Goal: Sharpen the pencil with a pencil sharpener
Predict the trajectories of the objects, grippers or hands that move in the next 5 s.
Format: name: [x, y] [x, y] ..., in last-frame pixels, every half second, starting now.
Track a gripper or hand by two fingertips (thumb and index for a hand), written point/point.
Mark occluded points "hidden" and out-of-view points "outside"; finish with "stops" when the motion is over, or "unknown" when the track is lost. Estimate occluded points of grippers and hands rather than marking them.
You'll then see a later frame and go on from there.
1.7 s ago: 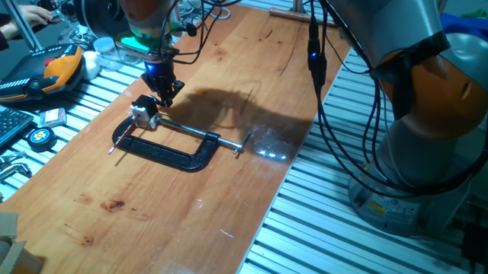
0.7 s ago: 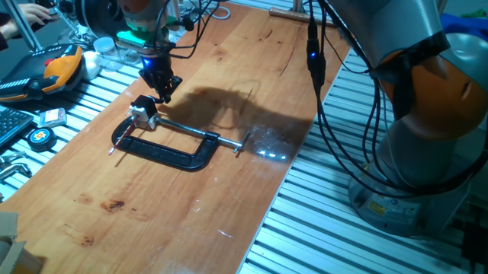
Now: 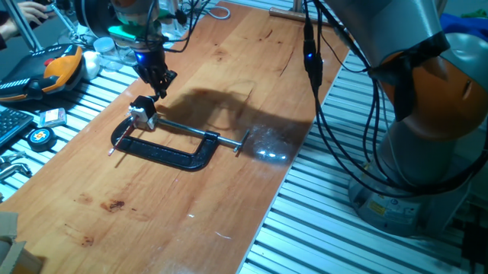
gripper: [160, 95]/[163, 96] [158, 92]/[160, 93] [154, 89]/[157, 89] [153, 89]/[156, 90] [151, 90]/[154, 91] [150, 91]/[153, 92] [149, 92]/[152, 93] [148, 93]/[152, 94] [145, 91]/[153, 93] [144, 93]/[152, 96] [143, 95]/[151, 97]

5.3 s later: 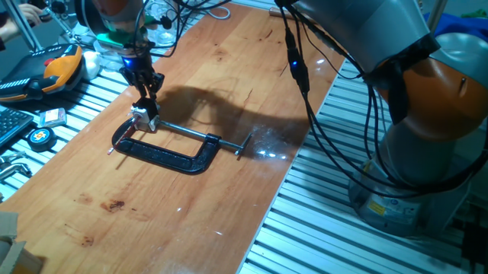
gripper: [145, 96]/[153, 99] [148, 98]/[157, 101] [151, 101]/[159, 104] [153, 104]/[161, 107] [155, 106]/[163, 109] [157, 108]/[165, 110] [159, 108]/[167, 110] [160, 108]/[168, 110] [164, 108]/[167, 109] [163, 107]/[166, 108] [163, 104]/[166, 105]

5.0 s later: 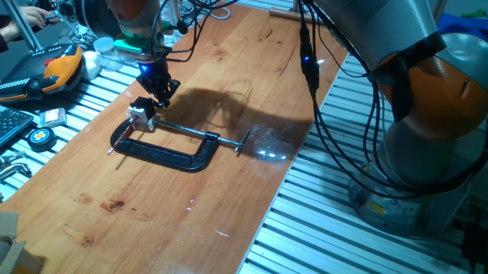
human hand: [43, 24]/[50, 15] [43, 23]/[49, 14] [41, 22]/[47, 14] [39, 21]/[45, 13] [38, 21]/[43, 13] [36, 21]/[42, 12] stops
gripper: [163, 104]/[166, 105] [163, 102]/[166, 103] [161, 99]/[164, 100] [157, 94]/[160, 94] [153, 91]/[156, 91] [151, 90]/[154, 90] [148, 89]/[151, 90] [146, 89]/[149, 90] [144, 89]/[147, 90] stops

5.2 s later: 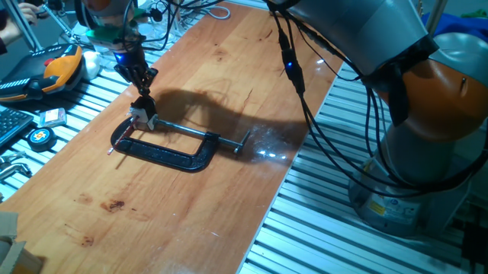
human hand: [34, 22]/[38, 14] [34, 22]/[38, 14] [35, 22]/[39, 15] [38, 23]/[43, 16] [40, 24]/[45, 16] [42, 25]/[47, 18] stops
gripper: [143, 93]/[146, 94] [141, 92]/[146, 94] [140, 93]/[148, 96] [145, 96]/[153, 98] [149, 100]/[157, 102] [150, 102]/[158, 105] [151, 105]/[159, 107] [155, 107]/[159, 108] [156, 105]/[159, 106] [159, 107]/[161, 108] [160, 106]/[163, 107]

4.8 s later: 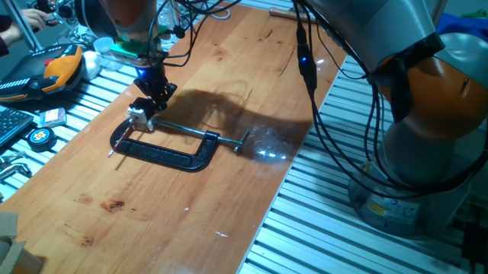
human hand: [43, 26]/[50, 18] [43, 25]/[50, 17] [42, 24]/[48, 14] [40, 22]/[45, 13] [38, 21]/[43, 12] [36, 20]/[40, 12] [34, 20]/[38, 11] stops
gripper: [160, 107]/[163, 108] [161, 105]/[163, 106] [160, 102]/[163, 103] [159, 99]/[162, 99] [155, 95]/[158, 96] [151, 91]/[154, 91] [147, 89]/[150, 90] [143, 88]/[146, 89] [141, 89]/[144, 89] [141, 92]/[144, 93] [137, 91]/[146, 93]

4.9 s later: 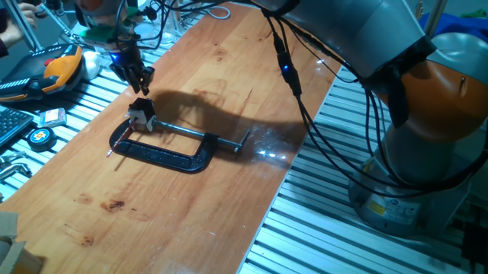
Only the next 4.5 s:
human hand: [32, 21]/[37, 14] [33, 22]/[37, 14] [33, 21]/[38, 13] [34, 20]/[40, 11] [36, 18]/[42, 9] [39, 21]/[46, 13] stops
gripper: [139, 91]/[145, 93] [138, 93]/[146, 95] [141, 90]/[148, 91] [145, 88]/[145, 88] [148, 83]/[148, 83] stops

